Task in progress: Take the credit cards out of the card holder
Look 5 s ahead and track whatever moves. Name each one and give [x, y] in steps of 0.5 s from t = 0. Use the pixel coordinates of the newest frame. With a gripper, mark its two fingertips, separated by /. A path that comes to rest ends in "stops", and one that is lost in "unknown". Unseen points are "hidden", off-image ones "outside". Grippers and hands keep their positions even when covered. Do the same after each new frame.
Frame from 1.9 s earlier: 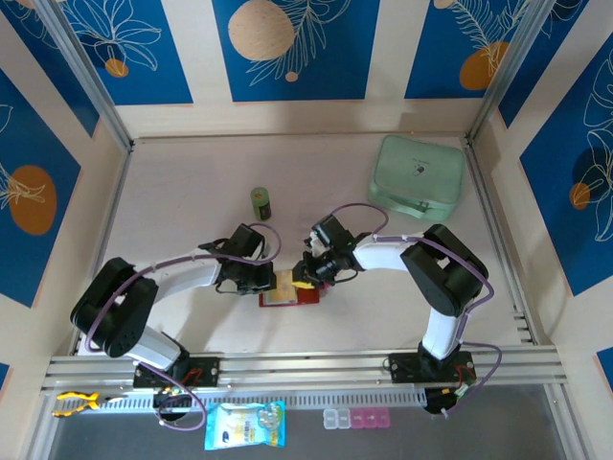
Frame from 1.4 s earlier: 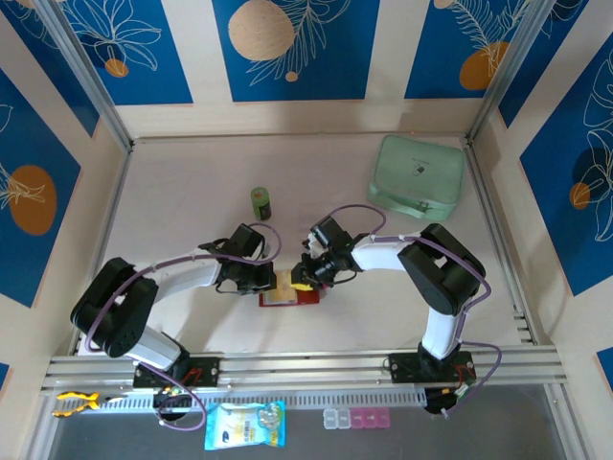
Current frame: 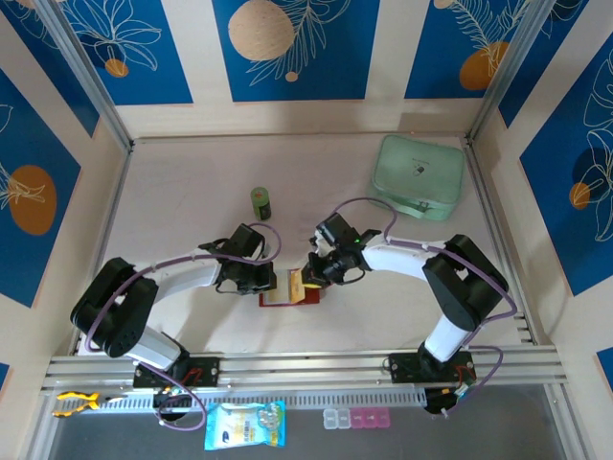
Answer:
gold credit card: [299, 286] [306, 272] [313, 258] [317, 238] [312, 217] [321, 217] [321, 229] [322, 237] stops
robot's left gripper: [273, 285]/[274, 285] [273, 286]/[274, 285] [271, 283]/[276, 282] [267, 272]/[272, 271] [257, 264]/[263, 261] [255, 262]/[262, 259] [254, 261]/[261, 258] [254, 261]/[260, 259] [255, 262]/[261, 259] [258, 263]/[264, 260] [261, 274]/[265, 273]
robot's right gripper: [307, 278]/[307, 279] [304, 279]/[305, 279] [320, 256]/[321, 256] [329, 233]/[329, 233] [323, 212]/[323, 211] [331, 212]/[331, 212] [331, 226]/[331, 226] [331, 237]/[331, 231] [329, 214]/[331, 209] [325, 212]/[328, 209] [308, 238]/[312, 238]

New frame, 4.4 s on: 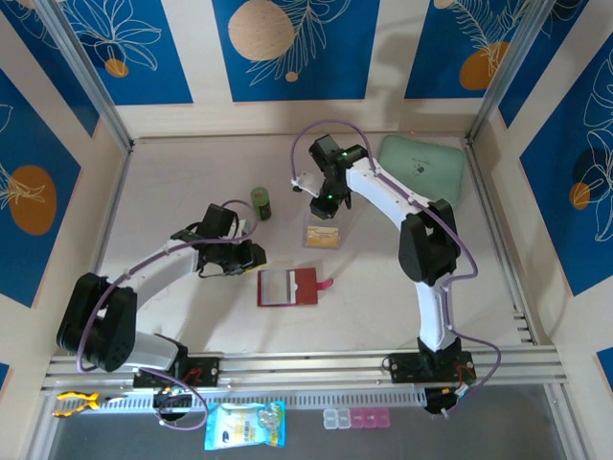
robot's left gripper: [258, 263]/[264, 260] [261, 269]/[265, 268] [258, 284]/[260, 283] [257, 284]/[259, 283] [257, 285]/[259, 284] [257, 286]/[259, 285] [256, 284]/[259, 283] [264, 279]/[266, 278] [262, 283]/[263, 283] stops
robot's right gripper: [325, 211]/[328, 207] [312, 230]/[316, 230] [289, 259]/[299, 261] [279, 275]/[290, 278] [275, 277]/[286, 280] [278, 278]/[289, 280] [285, 277]/[295, 280] [287, 278]/[295, 280] [280, 277]/[286, 279] [285, 281]/[292, 283] [287, 281]/[294, 283]

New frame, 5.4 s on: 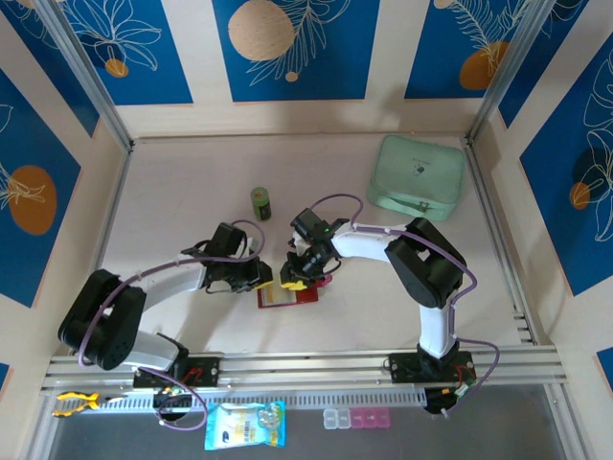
robot's left gripper: [268, 280]/[272, 278] [272, 282]/[277, 280] [286, 276]/[297, 271] [300, 282]/[313, 278] [302, 285]/[315, 281] [299, 282]/[312, 279] [277, 273]/[288, 269] [266, 278]/[270, 277] [266, 284]/[267, 284] stops
robot's right gripper: [287, 281]/[294, 283] [287, 278]/[295, 280] [306, 263]/[315, 264] [329, 267]/[339, 268] [331, 273]/[338, 273] [327, 273]/[336, 273] [303, 267]/[312, 267] [285, 271]/[293, 273] [282, 276]/[289, 278] stops

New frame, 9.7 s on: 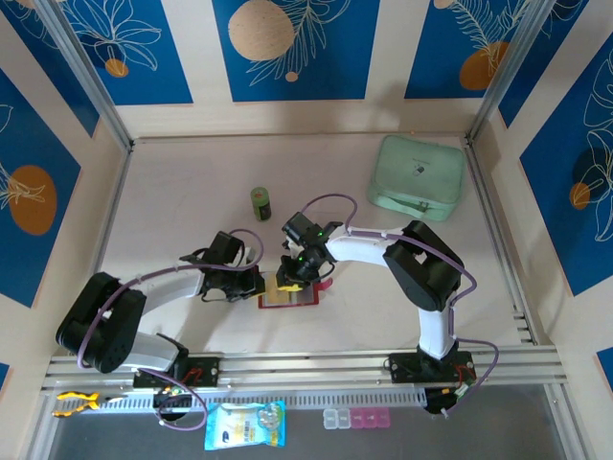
robot's right gripper: [284, 283]/[290, 284] [287, 281]/[293, 282] [288, 280]/[294, 281] [291, 276]/[297, 278] [293, 278]/[299, 279] [292, 278]/[299, 280] [293, 278]/[300, 279] [294, 280]/[300, 281] [292, 280]/[297, 281] [294, 280]/[296, 281] [303, 280]/[304, 280]

